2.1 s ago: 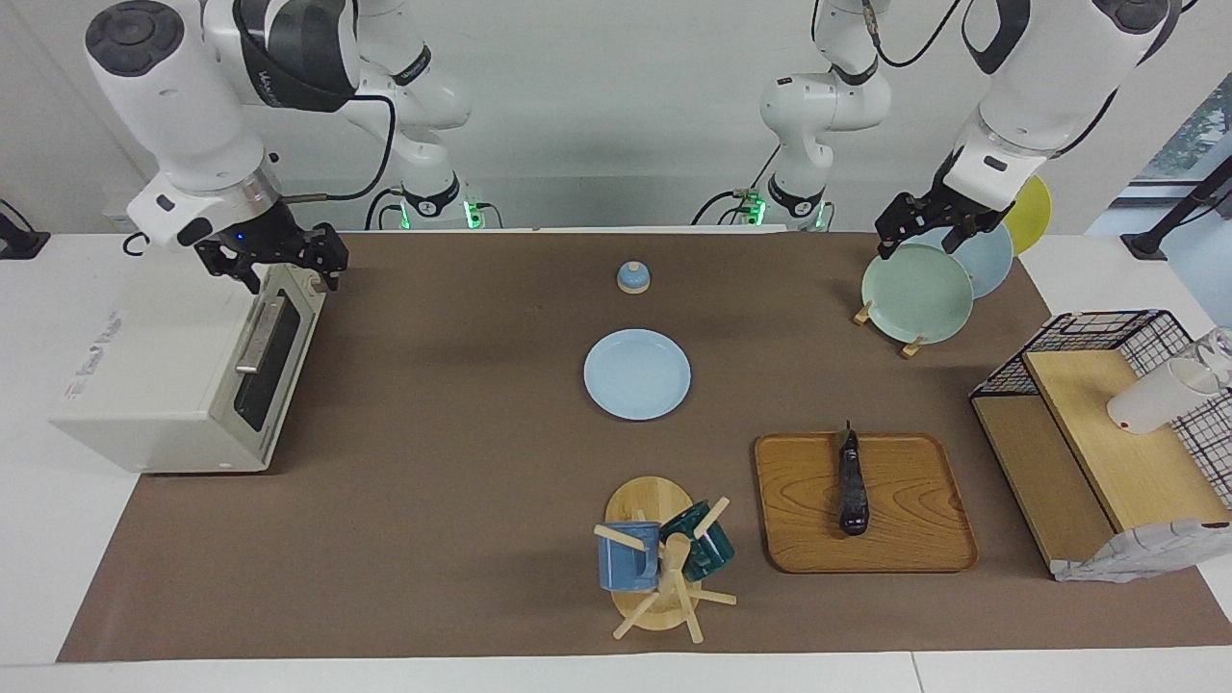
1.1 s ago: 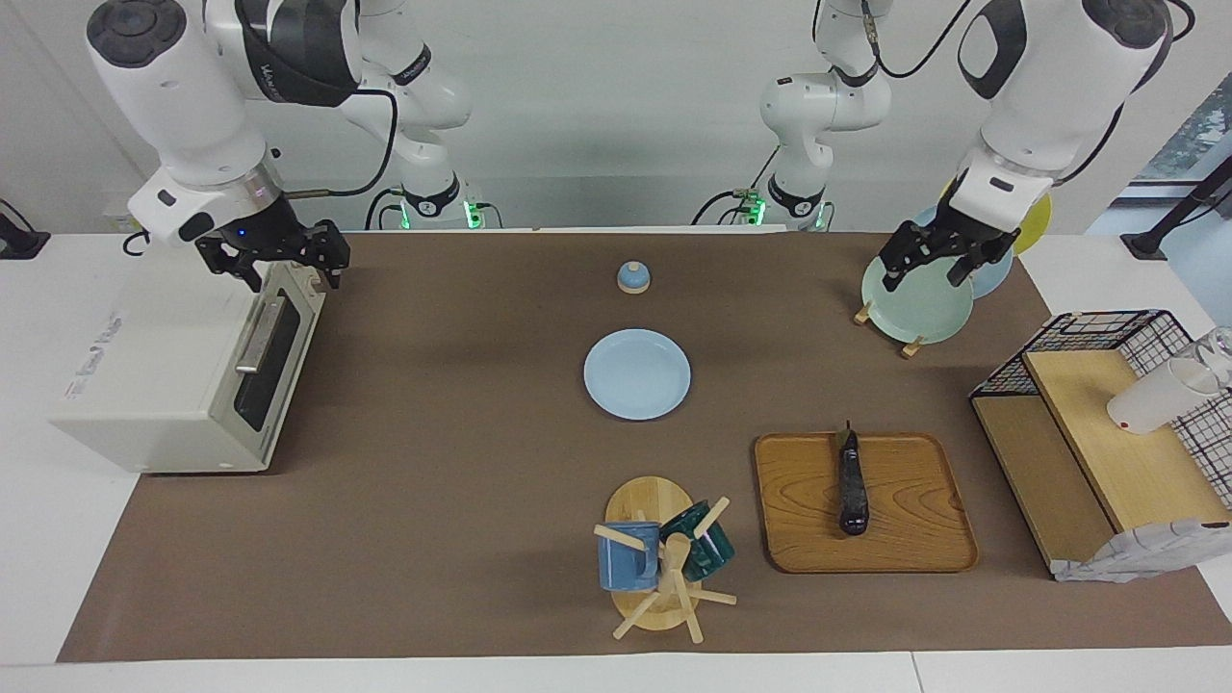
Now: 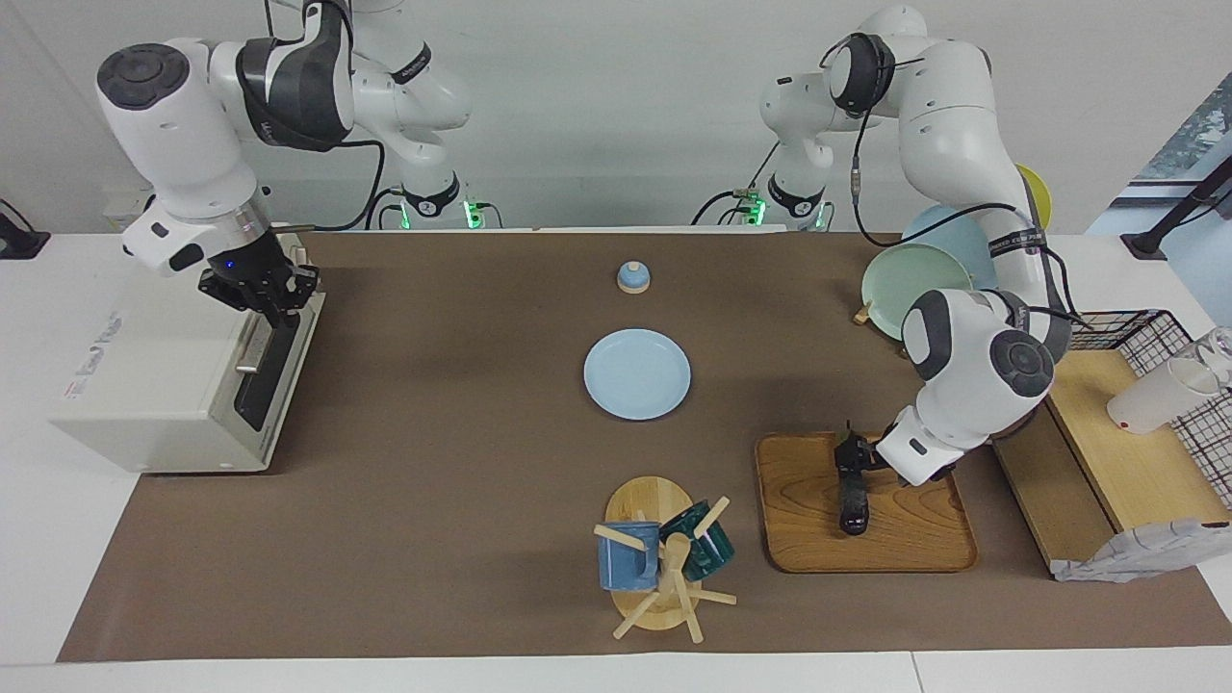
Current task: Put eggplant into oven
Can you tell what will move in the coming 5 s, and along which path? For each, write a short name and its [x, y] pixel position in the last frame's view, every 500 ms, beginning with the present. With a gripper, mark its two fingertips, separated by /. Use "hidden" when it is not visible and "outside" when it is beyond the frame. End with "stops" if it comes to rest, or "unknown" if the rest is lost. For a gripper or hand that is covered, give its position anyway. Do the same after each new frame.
dark purple eggplant: [851, 485] [851, 485] [851, 485] [836, 464] [763, 383] [678, 359] [643, 357] [642, 369] stops
oven door with glass window: [268, 362] [268, 362] [268, 362] [268, 362] [275, 363] [294, 368] [318, 380] [332, 388] stops
robot's left gripper: [848, 474]/[903, 481] [827, 475]/[878, 485] [845, 481]/[863, 485] [843, 464]/[861, 466] [755, 377]/[774, 378] [662, 364]/[680, 366] [635, 370]/[651, 372] [629, 369]/[672, 373] [735, 375]/[789, 375] [854, 366]/[911, 363] [888, 309]/[949, 305]
robot's right gripper: [274, 325]/[282, 325] [257, 334]/[257, 334] [264, 336]/[265, 336] [264, 337]/[265, 337] [283, 341]/[284, 341] [347, 363]/[347, 363] [383, 396]/[384, 396] [406, 404]/[406, 404] [503, 376]/[507, 376] [661, 349]/[666, 349] [700, 388]/[715, 386]

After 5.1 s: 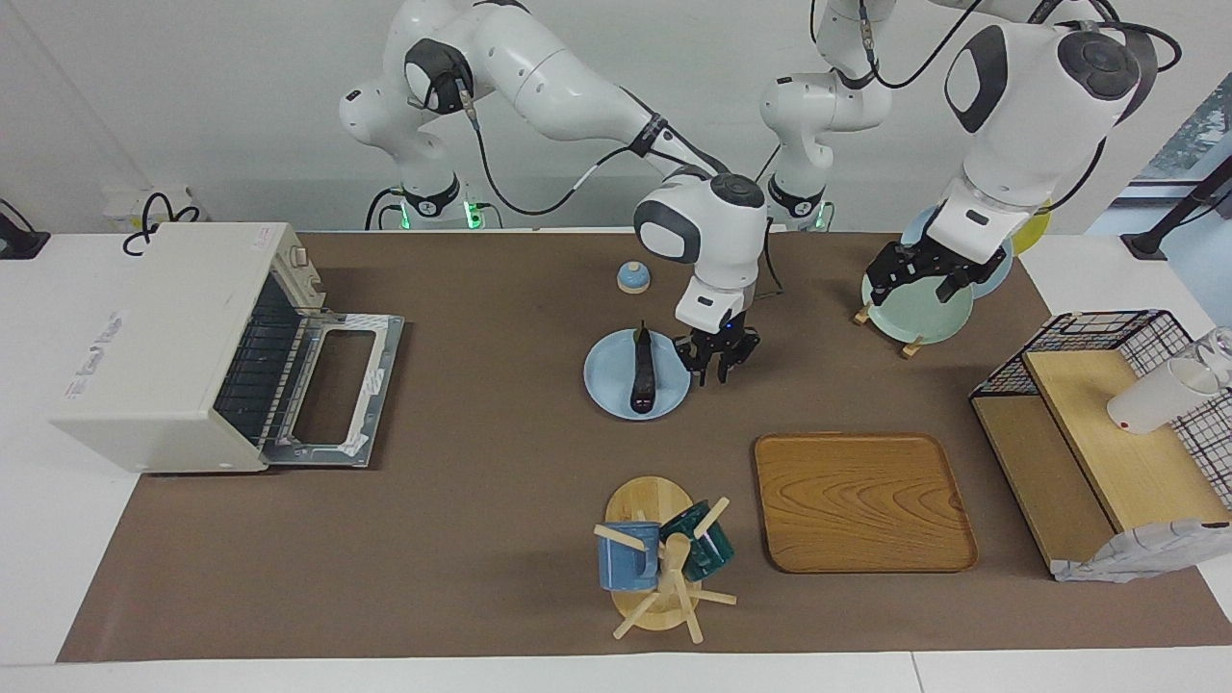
dark purple eggplant: [643, 372] [643, 372] [613, 379] [581, 386] [497, 372] [372, 360] [316, 363] [274, 370] [252, 375] stops
light blue plate: [637, 373] [637, 373] [615, 378] [592, 383] [498, 376] [377, 358] [324, 358] [284, 366] [260, 372] stops
robot's left gripper: [884, 302]/[944, 298] [872, 283]/[932, 279] [883, 266]/[945, 262] stops
robot's right gripper: [701, 386]/[719, 383] [685, 387]/[702, 385] [680, 386]/[691, 384] [648, 380]/[650, 380] [558, 383]/[559, 384] [429, 360]/[430, 361] [383, 363]/[385, 363] [334, 364]/[336, 364] [312, 369]/[313, 369] [307, 370]/[310, 370] [297, 365]/[324, 366]

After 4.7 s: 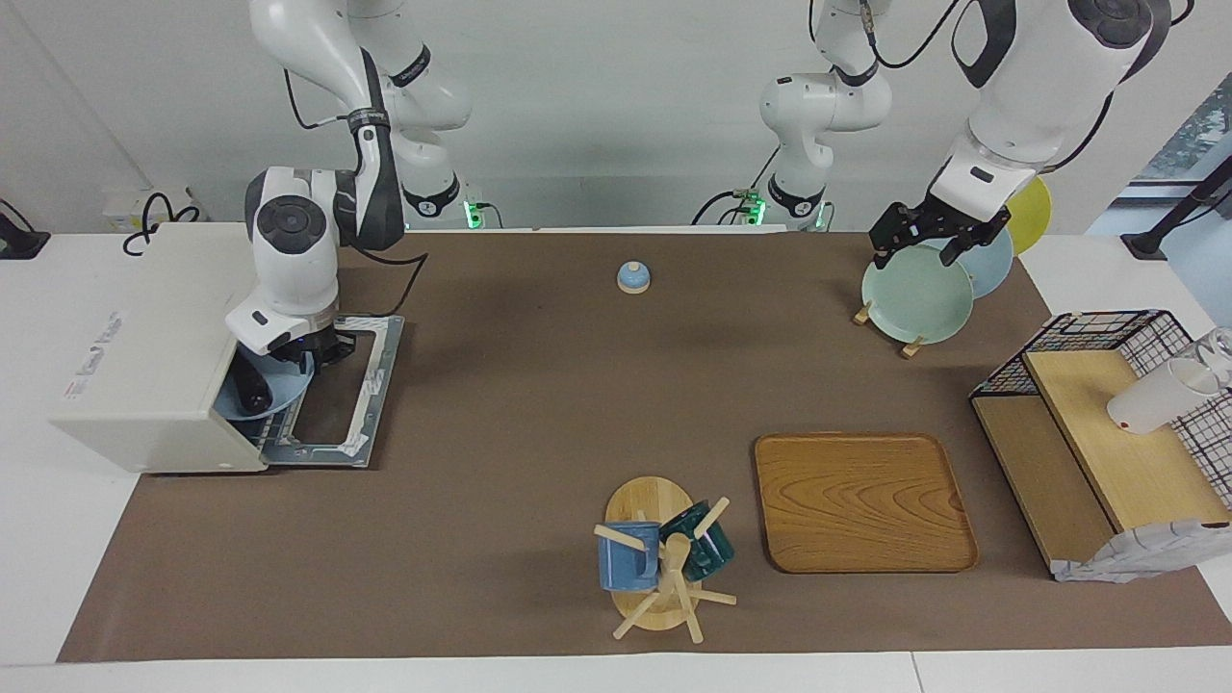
light blue plate: [256, 372] [261, 372] [263, 372] [264, 372] [264, 372] [264, 372] [260, 370] [244, 366] [227, 364] stops
oven door with glass window: [333, 389] [333, 389] [333, 389] [333, 389] [333, 389] [333, 389] [326, 384] [304, 372] [278, 363] [269, 362] [268, 362]
robot's right gripper: [301, 369]/[318, 370] [308, 363]/[331, 364] [390, 374]/[391, 374] [405, 387]/[405, 387] [399, 386]/[399, 386] [393, 385]/[393, 385] [386, 382]/[386, 382] [329, 360]/[329, 360] [281, 346]/[282, 346] [272, 318]/[274, 318] [280, 308]/[316, 305]

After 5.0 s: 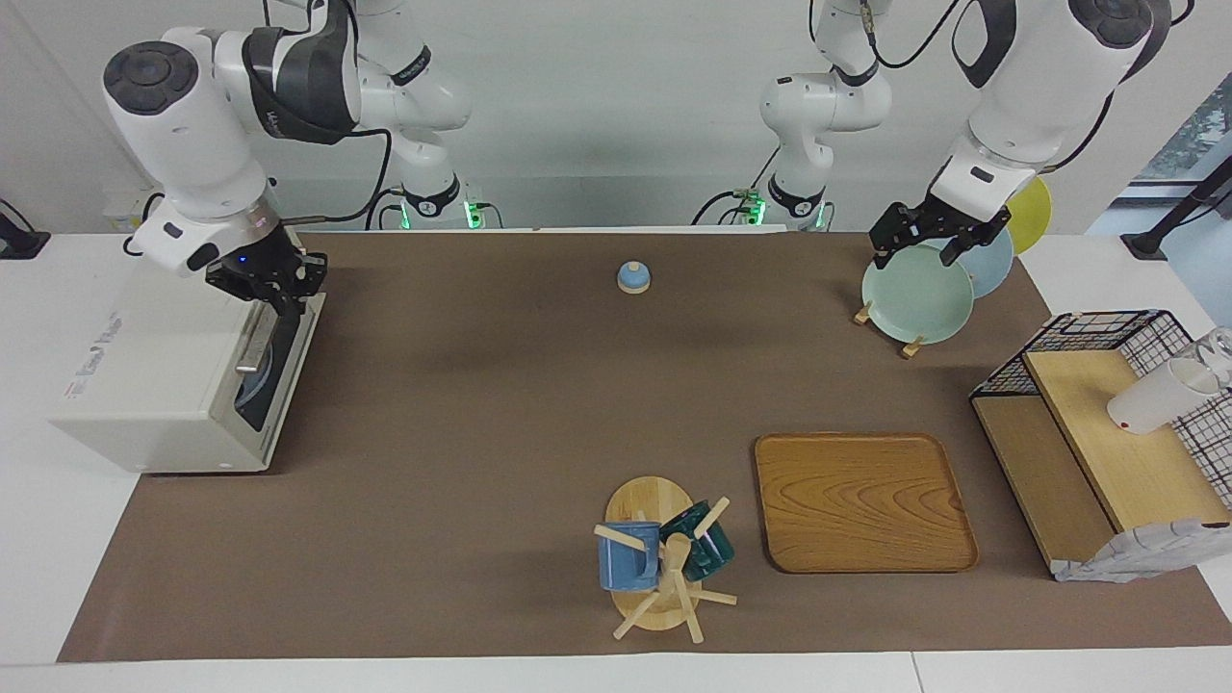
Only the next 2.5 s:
robot's right gripper: [281, 308]/[315, 305] [261, 304]/[331, 297] [279, 297]/[351, 289] [268, 294]/[339, 288] stops

